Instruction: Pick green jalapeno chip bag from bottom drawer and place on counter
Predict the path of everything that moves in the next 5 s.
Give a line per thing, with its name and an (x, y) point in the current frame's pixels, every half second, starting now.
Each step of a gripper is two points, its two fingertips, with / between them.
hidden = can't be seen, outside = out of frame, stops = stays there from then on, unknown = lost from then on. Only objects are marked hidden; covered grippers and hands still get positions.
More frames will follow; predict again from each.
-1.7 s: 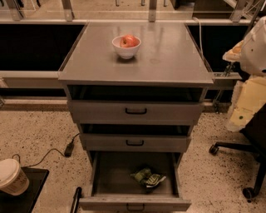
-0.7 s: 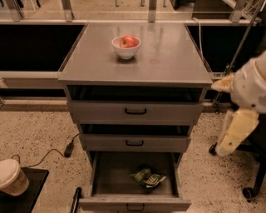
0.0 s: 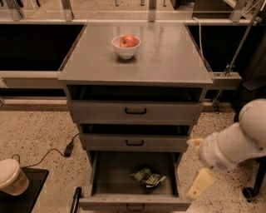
robot gripper with yellow fingers: (189, 197)/(187, 142) (169, 209)/(169, 174) (162, 211)/(165, 187) (161, 211)/(168, 186) (161, 205)/(171, 178) (160, 200)/(175, 170) (156, 197)/(174, 166) (148, 195)/(167, 166) (133, 189)/(153, 167) (131, 189)/(152, 168) (132, 186)/(153, 167)

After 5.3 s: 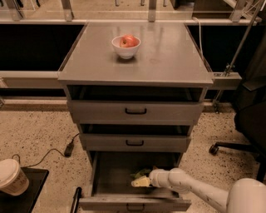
green jalapeno chip bag: (148, 177) (148, 177) (148, 177) (147, 178) (144, 178) (143, 179) (140, 180) (139, 179) (148, 171) (160, 161) (165, 155)
robot gripper with yellow fingers: (133, 184)/(154, 167) (133, 184)/(154, 168) (135, 185)/(154, 170) (135, 185)/(153, 171) (131, 187)/(148, 172) (133, 185)/(145, 174) (136, 182)/(142, 176) (139, 181)/(143, 176) (148, 174)/(150, 171) (158, 163)/(161, 160) (163, 155)/(166, 152)

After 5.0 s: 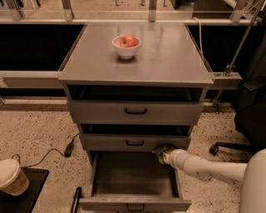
green jalapeno chip bag: (165, 155) (163, 156) (164, 157) (166, 159) (168, 161) (167, 145) (165, 130) (165, 121) (167, 95) (168, 73) (168, 63)
robot gripper with yellow fingers: (163, 155)/(166, 152) (162, 157)/(165, 154) (163, 158)/(166, 155) (164, 160)/(167, 156) (166, 161)/(169, 158) (165, 147)/(169, 143) (163, 132)/(168, 128) (163, 123)/(168, 119) (165, 97)/(171, 92) (166, 76)/(173, 70) (168, 65)/(175, 59)

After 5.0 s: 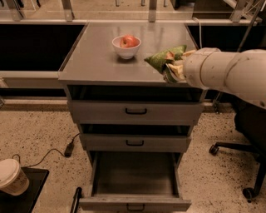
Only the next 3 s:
green jalapeno chip bag: (168, 63) (175, 45) (178, 38) (177, 49) (175, 56) stops
robot gripper with yellow fingers: (168, 65)/(175, 59) (174, 47)/(180, 41) (177, 38)/(182, 35) (177, 47)/(182, 43) (175, 54)/(180, 49) (174, 55)/(179, 49) (171, 58)/(175, 47)

